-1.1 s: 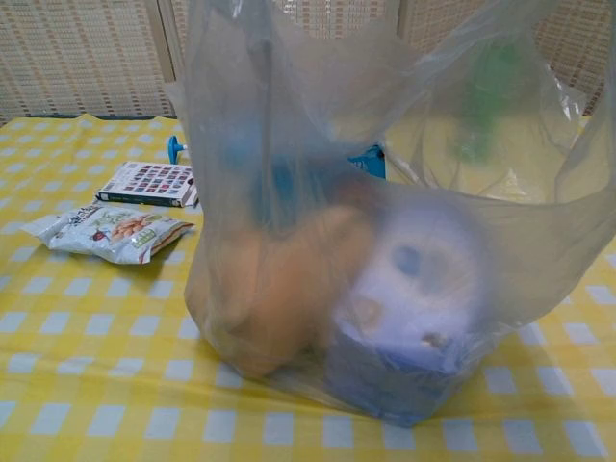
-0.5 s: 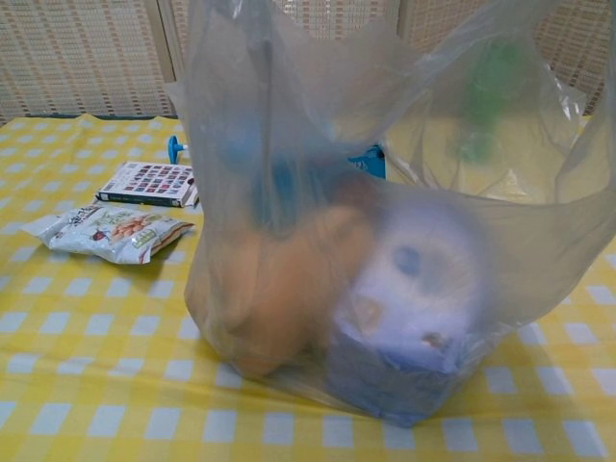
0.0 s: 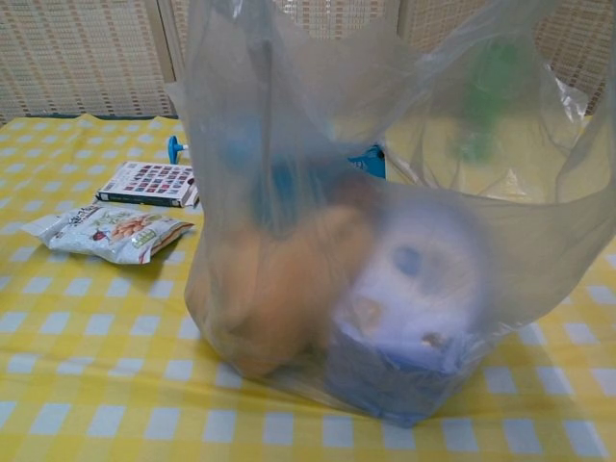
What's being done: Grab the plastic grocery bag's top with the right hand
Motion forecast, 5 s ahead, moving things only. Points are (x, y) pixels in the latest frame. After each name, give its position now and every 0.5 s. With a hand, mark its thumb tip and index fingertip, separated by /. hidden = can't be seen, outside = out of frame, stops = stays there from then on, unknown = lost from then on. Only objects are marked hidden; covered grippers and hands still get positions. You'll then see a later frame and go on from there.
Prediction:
translucent plastic grocery bag: (377, 197) (377, 197) (379, 197) (379, 207) (373, 210) (367, 212) (362, 216) (356, 216) (348, 217) (339, 217) (337, 217)
right robot hand: outside (614, 248)/(524, 83) (591, 232)/(466, 59) (507, 246)/(380, 75) (460, 249)/(340, 72) (403, 235)/(302, 52) (372, 244)/(263, 73) (337, 240)/(229, 70) (295, 227)/(198, 52) (252, 241)/(147, 48) (231, 231)/(140, 48)

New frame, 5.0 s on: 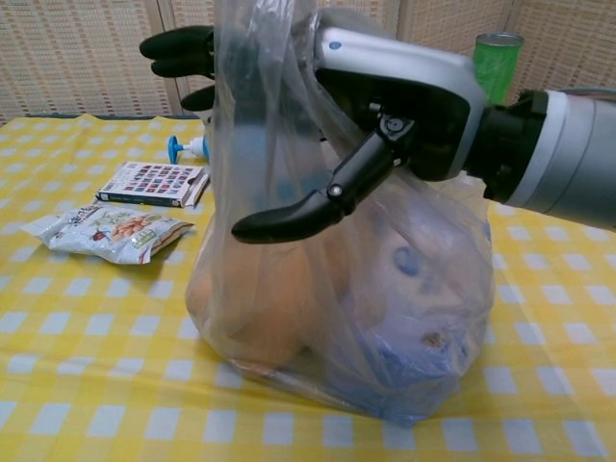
translucent plastic grocery bag: (337, 217) (336, 215) (336, 213) (329, 212) (333, 214) (334, 214) (340, 214) (346, 213) (349, 211) (343, 183) (348, 104)
orange plush toy: (279, 284) (279, 284) (279, 284) (279, 284) (279, 284) (279, 284) (279, 284) (280, 284) (281, 280) (276, 250) (287, 119)
purple tissue pack: (408, 308) (408, 308) (408, 308) (408, 308) (408, 308) (408, 308) (408, 308) (408, 308) (407, 306) (394, 285) (357, 205)
blue snack packet: (320, 190) (320, 190) (320, 190) (320, 190) (320, 190) (320, 190) (320, 190) (320, 189) (320, 187) (322, 171) (403, 95)
right robot hand: (231, 231)/(140, 48) (207, 185)/(126, 21) (209, 201)/(116, 13) (182, 216)/(80, 2) (160, 98)/(125, 0) (197, 0)/(149, 0) (236, 0)/(183, 0) (276, 0)/(243, 0) (305, 0)/(293, 0) (313, 0)/(308, 0) outside

